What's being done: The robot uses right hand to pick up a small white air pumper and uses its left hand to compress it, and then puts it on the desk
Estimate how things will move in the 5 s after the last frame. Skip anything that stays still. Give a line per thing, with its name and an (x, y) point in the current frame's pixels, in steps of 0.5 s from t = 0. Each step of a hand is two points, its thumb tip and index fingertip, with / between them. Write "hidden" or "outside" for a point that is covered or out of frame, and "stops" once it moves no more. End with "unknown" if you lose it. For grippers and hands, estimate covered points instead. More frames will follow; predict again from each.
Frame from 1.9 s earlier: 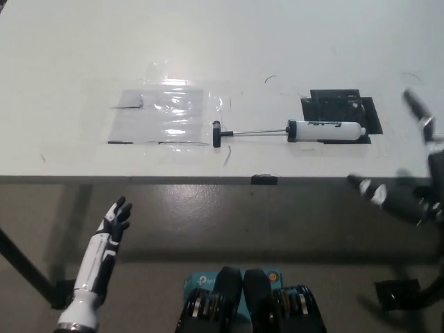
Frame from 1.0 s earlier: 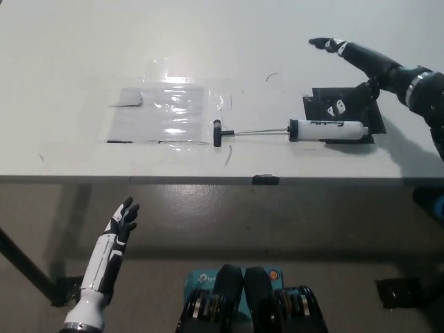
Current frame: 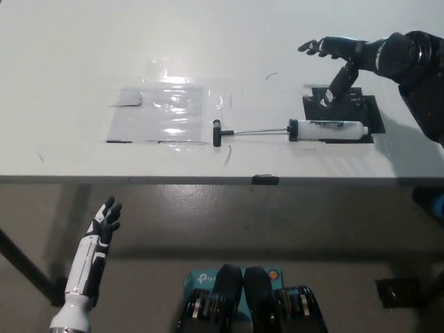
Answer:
small white air pump: (291, 131) (291, 131) (291, 131) (291, 131) (291, 131) (291, 131) (293, 133) (295, 129) (300, 109) (286, 99) (265, 112)
left robot hand: (109, 225)/(112, 197) (108, 224)/(112, 196) (106, 221)/(110, 194) (104, 220)/(108, 191) (103, 219)/(107, 190) (95, 230)/(99, 201) (88, 231)/(94, 203) (82, 224)/(90, 195) (79, 223)/(88, 194) (80, 235)/(89, 207) (76, 239)/(85, 207)
right robot hand: (321, 107)/(298, 49) (329, 114)/(304, 56) (322, 136)/(296, 80) (323, 137)/(298, 84) (324, 142)/(300, 92) (324, 151)/(296, 108) (318, 144)/(299, 119) (315, 139)/(302, 119) (310, 131)/(300, 115) (294, 117)/(287, 117) (279, 133)/(257, 128)

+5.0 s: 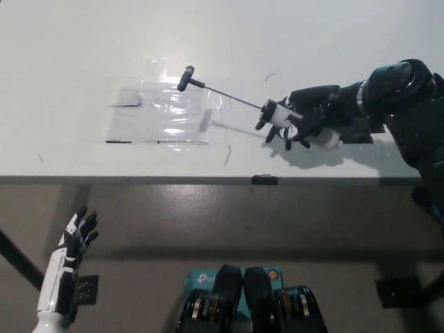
small white air pump: (265, 112) (241, 142) (245, 182) (240, 217) (234, 223) (226, 223) (218, 220) (214, 224) (210, 220) (205, 219) (204, 213)
left robot hand: (76, 239)/(85, 207) (25, 215)/(42, 160) (2, 207)/(19, 112) (74, 176)/(86, 111) (126, 203)/(117, 124) (163, 222)/(136, 133) (164, 220)/(135, 129) (145, 204)/(132, 123) (149, 201)/(142, 124) (162, 197)/(153, 118) (171, 182)/(159, 107)
right robot hand: (279, 133)/(257, 128) (259, 163)/(237, 164) (268, 202)/(246, 207) (266, 233)/(248, 242) (259, 239)/(243, 248) (250, 239)/(233, 248) (239, 236)/(223, 245) (229, 241)/(215, 253) (213, 237)/(196, 251) (201, 237)/(195, 257) (195, 233)/(189, 253)

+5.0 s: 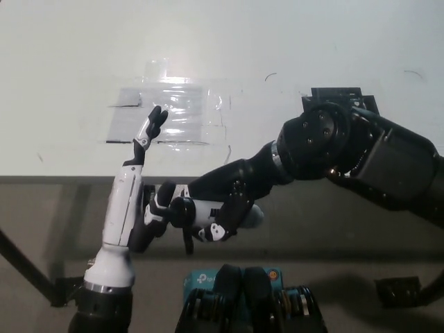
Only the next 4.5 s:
small white air pump: (204, 213) (213, 217) (225, 193) (287, 145) (335, 110) (329, 108) (327, 103) stops
left robot hand: (171, 182)/(159, 107) (183, 176)/(171, 105) (168, 171)/(157, 106) (123, 185)/(113, 123) (97, 208)/(89, 150) (100, 224)/(93, 169) (102, 222)/(95, 166) (106, 210)/(100, 157) (105, 193)/(102, 145) (98, 188)/(97, 142)
right robot hand: (195, 233)/(189, 253) (198, 237)/(179, 255) (214, 212)/(198, 231) (280, 167)/(260, 167) (321, 134)/(311, 118) (320, 113)/(312, 79) (306, 69)/(312, 28) (290, 89)/(293, 27) (279, 167)/(288, 81) (281, 198)/(316, 110)

